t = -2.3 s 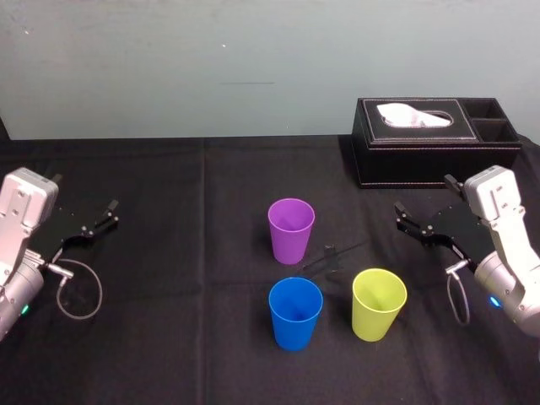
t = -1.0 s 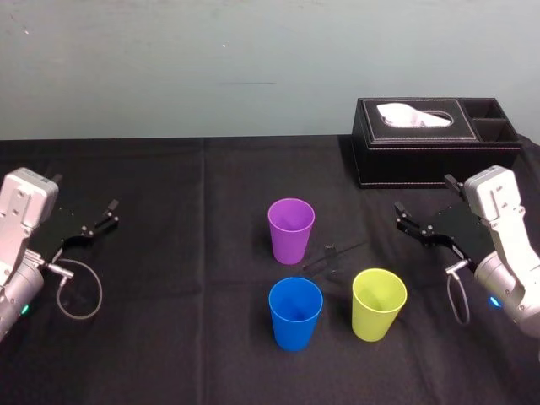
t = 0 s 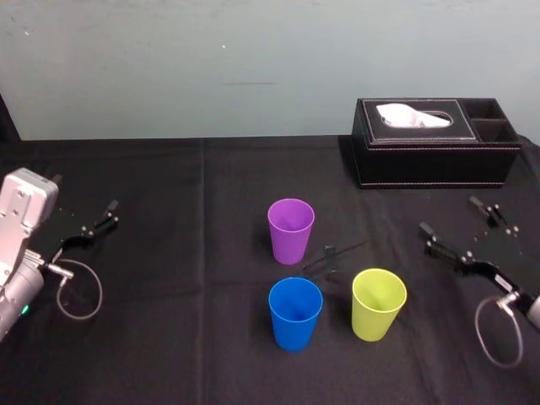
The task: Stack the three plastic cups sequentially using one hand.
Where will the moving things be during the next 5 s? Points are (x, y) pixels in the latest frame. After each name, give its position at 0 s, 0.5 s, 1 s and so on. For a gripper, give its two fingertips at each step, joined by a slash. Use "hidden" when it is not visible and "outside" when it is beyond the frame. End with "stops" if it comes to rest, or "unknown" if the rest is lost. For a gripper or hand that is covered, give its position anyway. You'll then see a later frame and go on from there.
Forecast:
robot's right gripper: (420, 221)/(465, 198) (415, 267)/(455, 235) (398, 305)/(435, 268) (392, 323)/(427, 284) (384, 331)/(419, 291) (377, 325)/(411, 286) (371, 318)/(405, 280) (361, 311)/(394, 275) (347, 311)/(381, 274) (346, 308)/(375, 276) (349, 305)/(374, 277)

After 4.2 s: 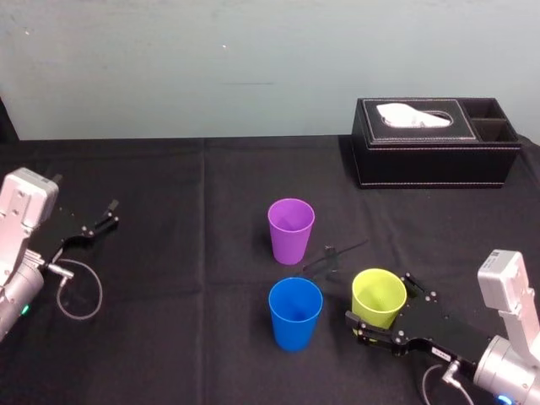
lime green plastic cup: (378, 304) (377, 303) (376, 302) (383, 267) (369, 224) (335, 198) (309, 190) (299, 188) (296, 190) (293, 195) (292, 202)
robot's right gripper: (344, 311)/(377, 274) (348, 306)/(374, 277) (349, 305)/(374, 277) (357, 268)/(383, 242) (345, 218)/(372, 192) (303, 193)/(332, 168) (280, 188)/(308, 163) (271, 186)/(299, 162) (270, 186)/(298, 163) (269, 189)/(296, 166) (265, 201)/(292, 178)

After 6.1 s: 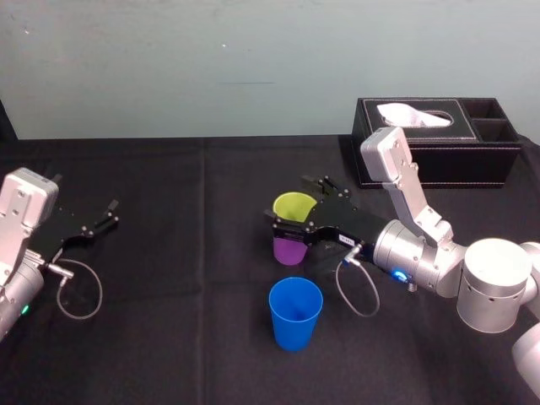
robot's right gripper: (263, 210)/(298, 179) (263, 209)/(298, 179) (291, 220)/(326, 187) (334, 265)/(364, 225) (330, 319)/(354, 270) (312, 339)/(334, 287) (306, 335)/(328, 287) (298, 336)/(319, 289) (287, 335)/(308, 288) (277, 328)/(299, 283) (274, 327)/(296, 284)

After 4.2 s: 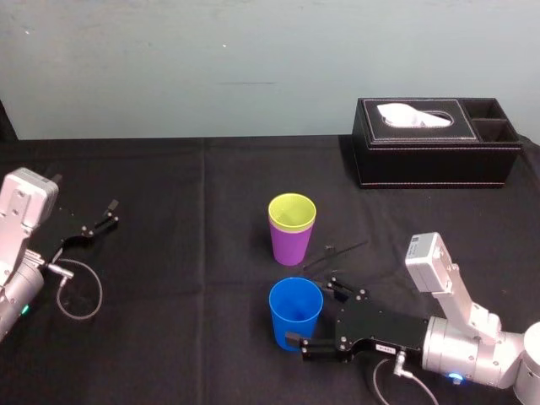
blue plastic cup: (295, 312) (295, 312) (295, 312) (295, 311) (302, 288) (311, 260) (310, 228) (307, 196) (303, 188) (298, 186) (297, 186)
robot's right gripper: (282, 333)/(304, 287) (273, 328)/(296, 283) (275, 323)/(294, 286) (276, 321)/(293, 288) (279, 312)/(297, 279) (290, 271)/(309, 239) (293, 219)/(314, 188) (287, 195)/(309, 167) (280, 190)/(302, 164) (277, 188)/(299, 162) (278, 185)/(300, 160)

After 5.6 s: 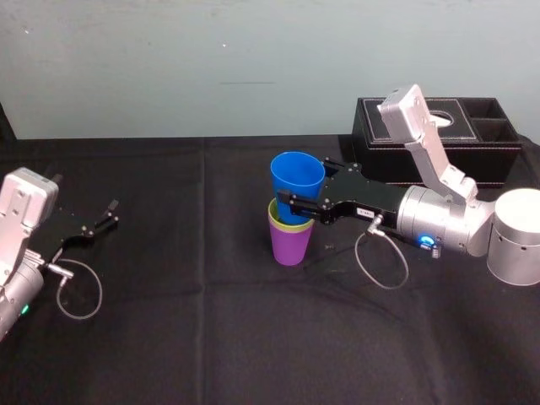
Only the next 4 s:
blue plastic cup: (296, 187) (294, 192) (293, 198) (293, 206) (292, 221) stops
robot's right gripper: (276, 189)/(298, 164) (274, 194)/(295, 169) (273, 198)/(294, 174) (271, 203)/(298, 170) (270, 203)/(299, 170) (289, 197)/(321, 165) (334, 197)/(370, 169) (359, 209)/(394, 182) (360, 214)/(395, 187)

